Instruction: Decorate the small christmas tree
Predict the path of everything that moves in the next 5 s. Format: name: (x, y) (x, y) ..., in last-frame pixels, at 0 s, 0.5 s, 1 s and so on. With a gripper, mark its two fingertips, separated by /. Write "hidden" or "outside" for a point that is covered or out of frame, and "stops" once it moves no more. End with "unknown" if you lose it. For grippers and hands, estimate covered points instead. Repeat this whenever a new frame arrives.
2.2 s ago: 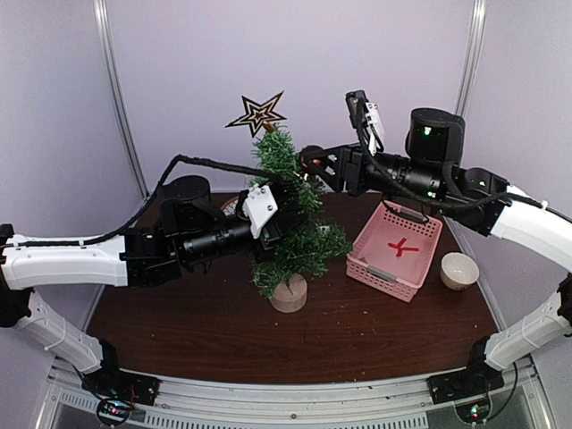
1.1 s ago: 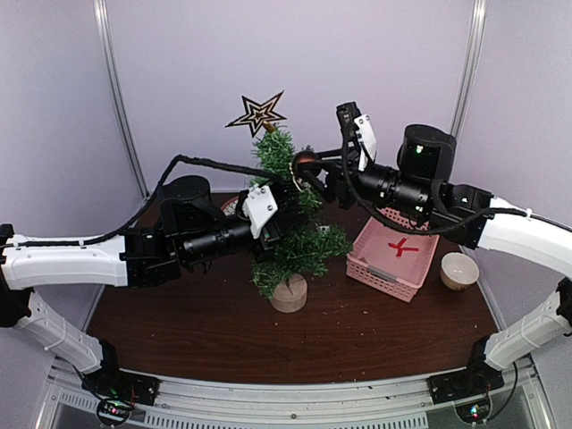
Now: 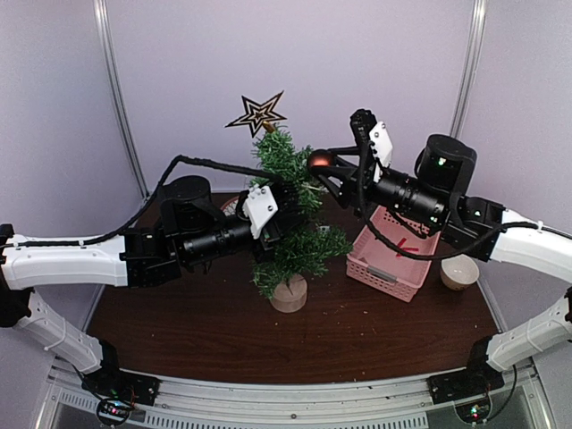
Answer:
copper-red ball ornament: (321, 164) (319, 172) (317, 174) (317, 176) (319, 178) (319, 184) (319, 188) (320, 188) (321, 189) (322, 194) (322, 206)
robot's left gripper: (304, 210)/(307, 216) (304, 210)/(307, 216) (304, 210)/(307, 216) (304, 209)/(307, 216) (304, 209)/(307, 215) (301, 206)/(304, 212) (294, 194)/(299, 204) (295, 181)/(302, 190) (299, 177)/(305, 186) (297, 185)/(303, 194) (296, 185)/(302, 193)
robot's right gripper: (313, 169)/(327, 154) (310, 183)/(324, 166) (310, 182)/(322, 163) (310, 186)/(322, 167) (314, 183)/(326, 164) (311, 196)/(322, 176) (311, 198)/(322, 179) (313, 198)/(324, 179) (314, 197)/(325, 179) (317, 202)/(328, 183) (317, 211)/(334, 182)

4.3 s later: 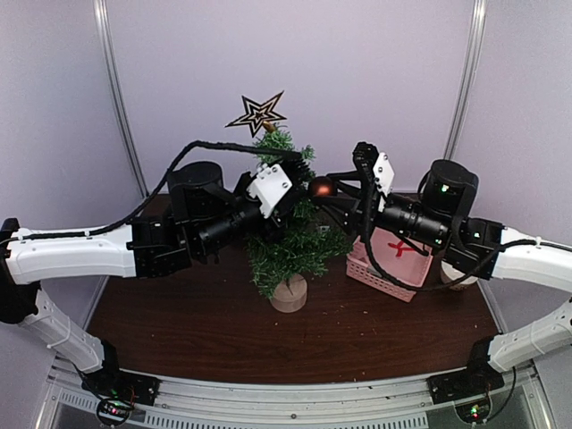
copper-red ball ornament: (322, 190) (322, 202) (322, 214) (323, 221) (324, 221) (324, 221) (324, 221) (324, 221) (324, 221) (324, 221) (323, 215)
robot's left gripper: (298, 183)/(304, 192) (296, 185)/(302, 194) (296, 184)/(303, 195) (282, 191)/(294, 210) (238, 201)/(252, 220) (210, 234)/(221, 239) (220, 246)/(230, 249) (212, 238)/(222, 240) stops
robot's right gripper: (315, 199)/(326, 180) (316, 211)/(332, 184) (318, 212)/(336, 183) (327, 211)/(345, 186) (347, 218)/(364, 198) (349, 280)/(361, 273) (332, 300)/(342, 294) (317, 301)/(324, 299) (310, 288)/(317, 288) (307, 296)/(313, 297) (305, 290)/(310, 292)

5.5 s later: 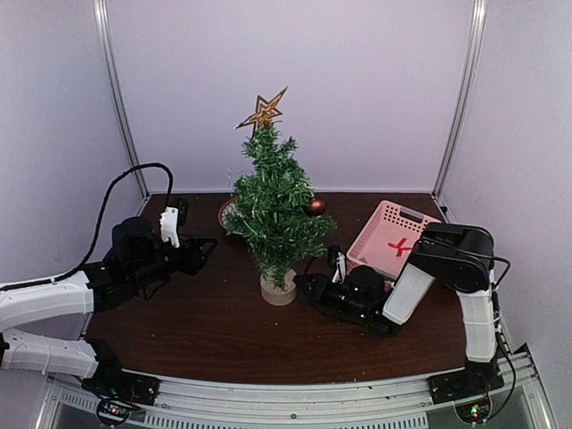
copper-red ball ornament: (315, 206) (300, 193) (294, 191) (294, 191) (294, 191) (294, 191) (294, 191) (296, 189) (299, 187) hidden hidden
small christmas tree with gold star: (276, 212) (262, 207) (257, 206) (257, 206) (257, 206) (257, 206) (257, 206) (262, 205) (268, 204) (276, 199) (284, 194)
robot's left gripper: (206, 239)/(216, 241) (197, 242)/(207, 243) (190, 242)/(200, 243) (187, 242)/(199, 243) (194, 249)/(205, 250) (216, 273)/(224, 274) (236, 278)/(243, 277) (253, 288)/(258, 288) (257, 288)/(262, 287) (269, 288)/(274, 287) (279, 278)/(284, 277)
robot's right gripper: (296, 278)/(300, 280) (284, 271)/(288, 273) (271, 259)/(274, 261) (293, 258)/(300, 261) (316, 250)/(324, 252) (332, 250)/(341, 252) (338, 251)/(347, 252) (339, 259)/(348, 260) (336, 266)/(344, 267) (337, 267)/(345, 268) (352, 256)/(360, 257)

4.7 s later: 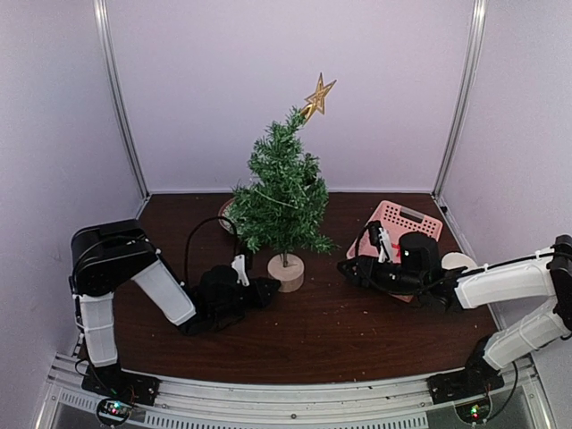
beige burlap bow: hidden hidden hidden hidden (376, 272) (378, 264) (378, 261) (380, 261) (387, 256) (366, 244) (339, 214)
robot's left gripper: (275, 284)/(279, 283) (272, 280)/(280, 278) (258, 274)/(270, 272) (250, 265)/(263, 263) (245, 260)/(259, 260) (237, 253)/(251, 252) (231, 256)/(246, 256) (229, 254)/(244, 254) (227, 253)/(242, 253) (215, 245)/(230, 246) (203, 245)/(218, 250)
robot's right gripper: (339, 265)/(347, 267) (373, 242)/(382, 244) (383, 245)/(395, 245) (380, 275)/(390, 273) (383, 279)/(384, 278) (390, 258)/(390, 258) (384, 254)/(395, 251) (380, 264)/(389, 261) (385, 266)/(385, 266) (377, 245)/(377, 245) (357, 235)/(357, 235)

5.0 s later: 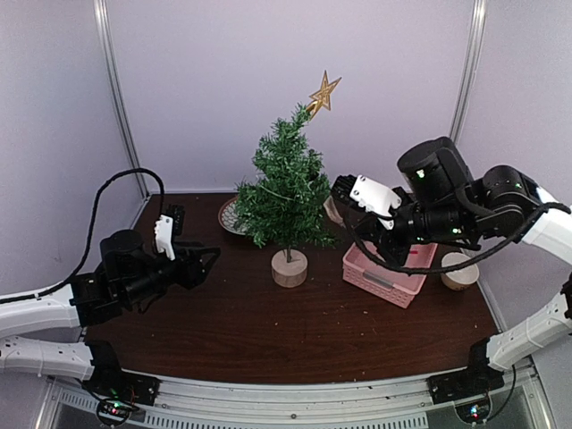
beige burlap bow: (338, 212) (292, 187) (257, 168) (261, 172) (258, 176) (260, 177) (263, 180) stops
robot's right gripper: (355, 231)/(355, 231) (312, 187)/(312, 187) (274, 178)/(275, 177) (283, 178)/(284, 176) (277, 188)/(285, 177) (283, 170)/(293, 157) (303, 178)/(314, 164) (398, 189)/(410, 185) (403, 229)/(411, 229) (396, 238)/(404, 241) (391, 243)/(399, 246)

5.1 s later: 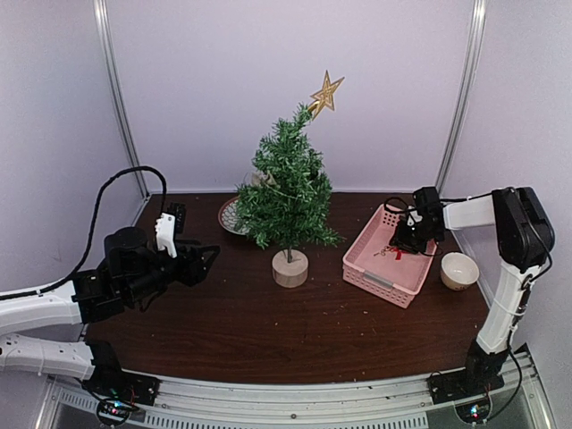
gold berry sprig: (385, 251) (387, 254) (390, 230) (374, 207) (334, 236) (299, 239) (292, 254) (287, 267) (284, 278) (281, 280) (277, 263)
robot's left gripper: (201, 243)/(218, 248) (200, 242)/(217, 248) (200, 242)/(217, 247) (201, 242)/(218, 247) (202, 240)/(219, 245) (220, 244)/(232, 260) (262, 247)/(265, 271) (273, 251)/(274, 271) (280, 262)/(280, 277) (279, 272)/(279, 272) (273, 262)/(273, 262)
robot's right gripper: (391, 243)/(399, 246) (391, 242)/(394, 244) (399, 211)/(400, 212) (375, 181)/(376, 180) (318, 230)/(319, 227) (291, 225)/(292, 223) (283, 235)/(283, 232) (279, 253)/(279, 250) (274, 266)/(274, 261) (273, 269)/(273, 258) (288, 267)/(295, 221)

